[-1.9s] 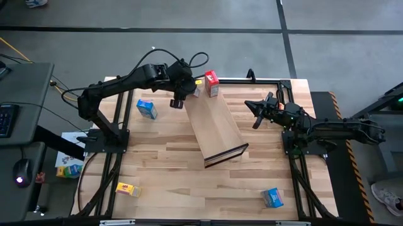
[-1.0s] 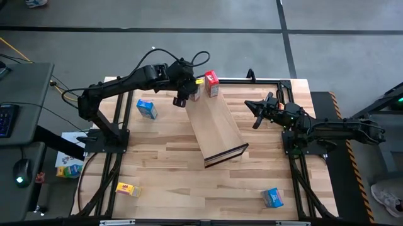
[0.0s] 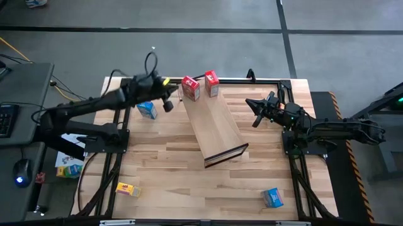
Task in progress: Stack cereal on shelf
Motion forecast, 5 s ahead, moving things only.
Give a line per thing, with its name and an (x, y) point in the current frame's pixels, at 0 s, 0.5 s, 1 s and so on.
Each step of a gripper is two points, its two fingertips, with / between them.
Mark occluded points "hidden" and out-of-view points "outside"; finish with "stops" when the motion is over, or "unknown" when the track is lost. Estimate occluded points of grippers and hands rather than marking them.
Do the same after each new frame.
robot's left gripper: (178, 87)/(178, 87) (184, 93)/(184, 93) (185, 91)/(185, 91) (182, 85)/(182, 85) (183, 86)/(183, 86) (183, 86)/(183, 86) (183, 87)/(183, 87) (183, 87)/(183, 87) (184, 91)/(184, 91) (184, 97)/(184, 97) (184, 98)/(184, 98)
robot's right gripper: (246, 100)/(246, 100) (246, 100)/(246, 100) (246, 100)/(246, 100) (243, 98)/(243, 98) (225, 92)/(225, 92) (221, 82)/(221, 82) (223, 72)/(223, 72) (215, 79)/(215, 79) (215, 80)/(215, 80) (221, 87)/(221, 87) (219, 92)/(219, 92)

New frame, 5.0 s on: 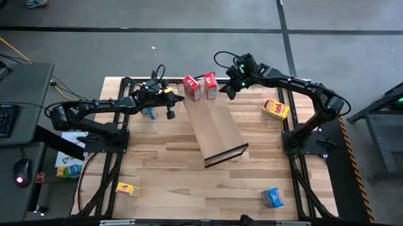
robot's left gripper: (184, 98)/(184, 98) (184, 98)/(184, 98) (183, 95)/(183, 95) (185, 96)/(185, 96) (186, 92)/(186, 92) (185, 87)/(185, 87) (182, 85)/(182, 85) (184, 89)/(184, 89) (186, 86)/(186, 86) (185, 82)/(185, 82) (173, 86)/(173, 86)
robot's right gripper: (219, 92)/(219, 92) (216, 101)/(216, 101) (214, 96)/(214, 96) (221, 94)/(221, 94) (227, 89)/(227, 89) (226, 90)/(226, 90) (225, 91)/(225, 91) (226, 90)/(226, 90) (226, 90)/(226, 90) (226, 90)/(226, 90) (231, 93)/(231, 93)

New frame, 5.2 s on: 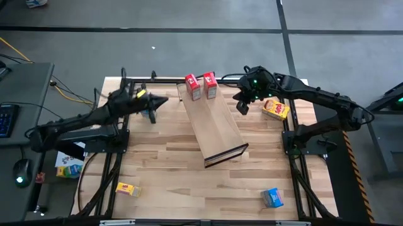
blue cereal box: (147, 109) (147, 109) (147, 109) (147, 109) (147, 109) (146, 109) (148, 110) (160, 110) (196, 114) (199, 113) (203, 112)
robot's left gripper: (168, 98)/(168, 98) (157, 94)/(159, 99) (144, 98)/(147, 109) (147, 98)/(146, 110) (148, 99)/(146, 110) (148, 105)/(147, 113) (147, 107)/(146, 111) (161, 107)/(159, 112) (193, 108)/(190, 113) (199, 109)/(196, 114) (203, 109)/(198, 117)

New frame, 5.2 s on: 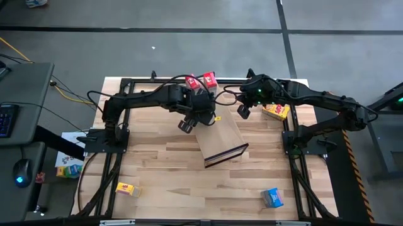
robot's left gripper: (205, 108)/(199, 117) (203, 101)/(198, 110) (201, 95)/(196, 105) (184, 100)/(183, 102) (190, 115)/(190, 115) (198, 116)/(198, 116) (197, 108)/(197, 108) (196, 105)/(196, 105) (195, 104)/(195, 104) (180, 113)/(180, 113) (172, 113)/(172, 113)
robot's right gripper: (236, 99)/(236, 99) (236, 99)/(236, 99) (235, 98)/(235, 98) (234, 103)/(234, 102) (219, 107)/(219, 107) (214, 107)/(214, 107) (213, 111)/(213, 111) (212, 112)/(212, 112) (212, 112)/(212, 112) (216, 106)/(216, 106) (229, 106)/(229, 106)

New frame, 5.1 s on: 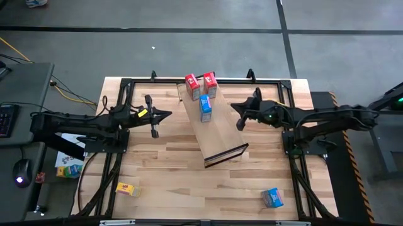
blue cereal box: (272, 198) (272, 198) (272, 198) (272, 198) (272, 198) (272, 198) (269, 195) (254, 183) (239, 171) (231, 141) (232, 109)
robot's left gripper: (172, 113)/(172, 113) (172, 111)/(172, 112) (170, 107)/(171, 108) (170, 105)/(170, 107) stops
robot's right gripper: (231, 105)/(231, 105) (231, 100)/(231, 100) (248, 129)/(253, 125) (273, 171)/(282, 168) (270, 195)/(279, 192) (270, 195)/(279, 191) (270, 194)/(279, 191) (268, 196)/(276, 194) (260, 201)/(263, 198) (233, 123)/(236, 120) (233, 107)/(237, 105)

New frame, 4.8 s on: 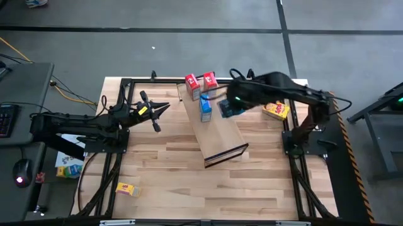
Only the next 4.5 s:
blue cereal box: (234, 106) (229, 112) (225, 109) (224, 107) (219, 106) stops
robot's right gripper: (231, 105)/(235, 103) (228, 111)/(232, 109) (224, 107)/(228, 105) (222, 106)/(228, 103) (217, 105)/(226, 101) (220, 102)/(229, 96) (238, 98)/(243, 95) (241, 104)/(242, 104) (230, 102)/(230, 102) (222, 105)/(222, 105)

